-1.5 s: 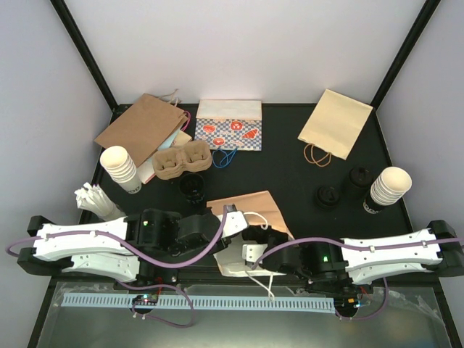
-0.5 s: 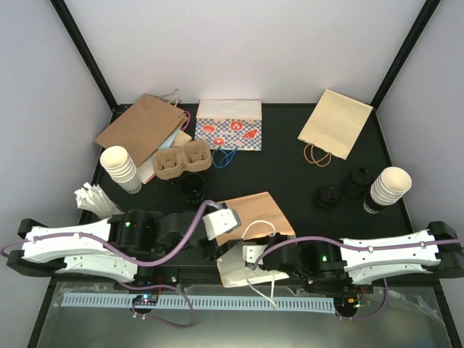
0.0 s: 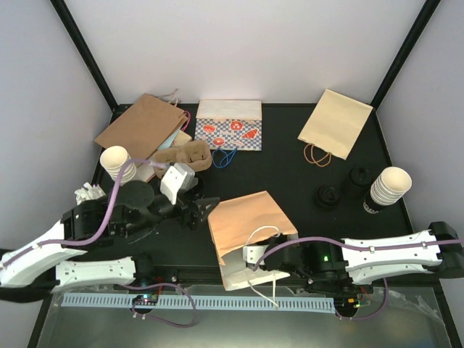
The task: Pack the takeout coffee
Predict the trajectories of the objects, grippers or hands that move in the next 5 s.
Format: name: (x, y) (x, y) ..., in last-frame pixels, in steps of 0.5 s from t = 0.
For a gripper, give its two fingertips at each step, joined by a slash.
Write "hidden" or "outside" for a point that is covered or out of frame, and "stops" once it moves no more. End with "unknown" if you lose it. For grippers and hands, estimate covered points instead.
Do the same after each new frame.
robot's left gripper: (198, 181)/(220, 200) (219, 179)/(227, 183) (242, 181)/(242, 181) (241, 176)/(241, 176) (241, 179)/(241, 179) (243, 179)/(243, 179) (246, 185)/(246, 185) (248, 192)/(248, 192) (248, 196)/(248, 196) (249, 198)/(249, 198) (248, 200)/(248, 200)
robot's right gripper: (255, 248)/(255, 228) (255, 248)/(255, 229) (256, 247)/(256, 227) (256, 246)/(256, 227) (256, 246)/(256, 226) (256, 246)/(256, 226) (257, 243)/(257, 224) (256, 240)/(256, 221) (254, 239)/(254, 220) (252, 237)/(253, 218) (248, 237)/(250, 218)

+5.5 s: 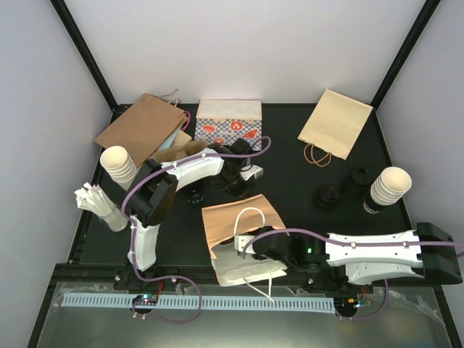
tan paper bag with white handles: (245, 239) (246, 238) (247, 237) (249, 237) (246, 233) (246, 232) (247, 233) (247, 233) (246, 233) (241, 229) (237, 230)
coffee cup with black lid: hidden (228, 232) (229, 232) (229, 233) (226, 229) (225, 231) (225, 235) (224, 238) (223, 238) (221, 235) (218, 236)
robot's left gripper: (248, 201)/(249, 201) (249, 202)/(249, 202) (250, 202)/(250, 202) (250, 203)/(250, 203) (250, 202)/(250, 202) (252, 210)/(252, 210) (253, 207)/(254, 207) (234, 149)/(240, 151) (210, 166)/(218, 169) (197, 178)/(205, 182) (196, 187)/(203, 191)
robot's right gripper: (251, 238)/(251, 219) (255, 238)/(254, 219) (258, 239)/(257, 220) (259, 239)/(258, 220) (256, 236)/(255, 218) (257, 244)/(256, 223) (258, 252)/(258, 231) (253, 250)/(254, 230) (253, 250)/(254, 230) (248, 247)/(249, 228) (245, 249)/(246, 230)

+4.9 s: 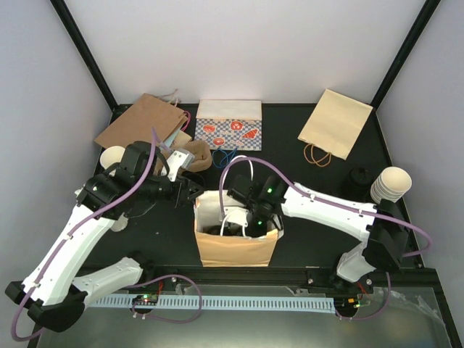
tan paper bag with white handles: (237, 229) (238, 233) (238, 233) (238, 233) (238, 233) (239, 233) (241, 234) (240, 236) (242, 235) (246, 224) (251, 203)
coffee cup with black lid: (218, 236) (218, 239) (218, 239) (218, 239) (218, 239) (219, 239) (222, 241) (223, 242) (224, 241) (233, 229) (249, 207)
robot's left gripper: (195, 187)/(203, 191) (200, 197)/(209, 203) (203, 198)/(211, 207) (200, 189)/(209, 200) (206, 191)/(214, 203) (213, 196)/(213, 196) (214, 197)/(214, 197) (216, 198)/(216, 198) (219, 197)/(220, 198) (222, 195)/(222, 195) (229, 179)/(229, 179)
robot's right gripper: (245, 247)/(247, 229) (245, 252)/(246, 232) (245, 251)/(246, 232) (245, 251)/(246, 231) (245, 251)/(246, 231) (246, 253)/(247, 227) (247, 250)/(248, 219) (241, 241)/(244, 209) (241, 227)/(249, 194) (250, 197)/(270, 166) (278, 177)/(310, 161)

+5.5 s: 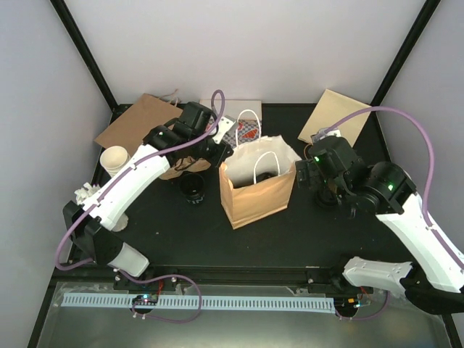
robot's left gripper: (231, 153)/(232, 153) (213, 142)/(231, 152) (141, 159)/(173, 162) (92, 202)/(121, 191) (87, 207)/(115, 196) (106, 177)/(137, 170) (91, 185)/(114, 175) (83, 191)/(102, 181) (85, 194)/(100, 185) (88, 195)/(98, 189) (89, 194)/(96, 189)
robot's right gripper: (301, 165)/(336, 158) (302, 164)/(337, 157) (302, 173)/(335, 168) (306, 190)/(336, 185) (294, 195)/(322, 191) (294, 194)/(322, 190) (294, 195)/(322, 189) (292, 198)/(318, 191) stops

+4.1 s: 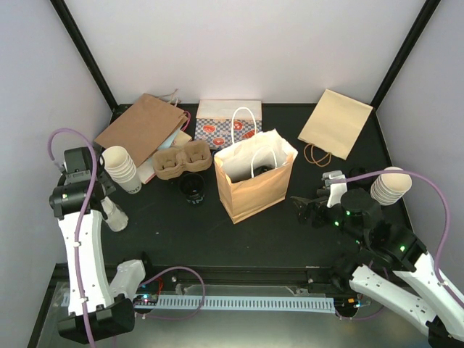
white wrapped straw: (102, 204) (102, 204) (102, 204) (102, 204) (102, 204) (101, 204) (95, 199) (85, 171) (104, 149) (147, 146) (191, 143)
white wrapped straw: (100, 207) (100, 207) (100, 207) (100, 207) (100, 207) (100, 206) (95, 203) (89, 175) (110, 154) (152, 153) (193, 152)
robot's left gripper: (84, 194)/(97, 186) (89, 194)/(97, 189) (88, 194)/(95, 189) (87, 194)/(94, 190) (92, 194)/(92, 193) (84, 189)/(84, 189) (69, 181)/(69, 181) (50, 168)/(50, 168) (99, 135)/(99, 135) (128, 133)/(128, 133) (147, 135)/(147, 135)

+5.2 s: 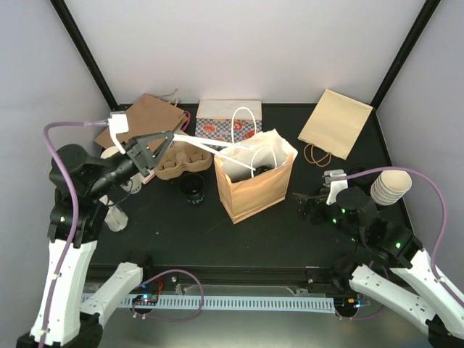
white wrapped straw: (213, 152) (217, 147) (210, 150) (209, 156) (224, 172) hidden hidden hidden hidden hidden hidden
robot's left gripper: (171, 132)/(171, 132) (181, 130)/(181, 130) (169, 138)/(169, 138) (180, 138)/(180, 139) (214, 145)/(214, 145) (202, 139)/(220, 156) (179, 168)/(200, 184) (175, 185)/(197, 197) (157, 170)/(185, 177) (142, 168)/(169, 170) (141, 168)/(168, 170)
robot's right gripper: (293, 195)/(321, 190) (294, 195)/(322, 190) (294, 195)/(322, 190) (294, 195)/(322, 190) (294, 195)/(322, 190) (294, 195)/(322, 190) (296, 196)/(322, 188) (303, 194)/(331, 184) (298, 177)/(328, 172) (312, 170)/(341, 169) (312, 164)/(339, 163)

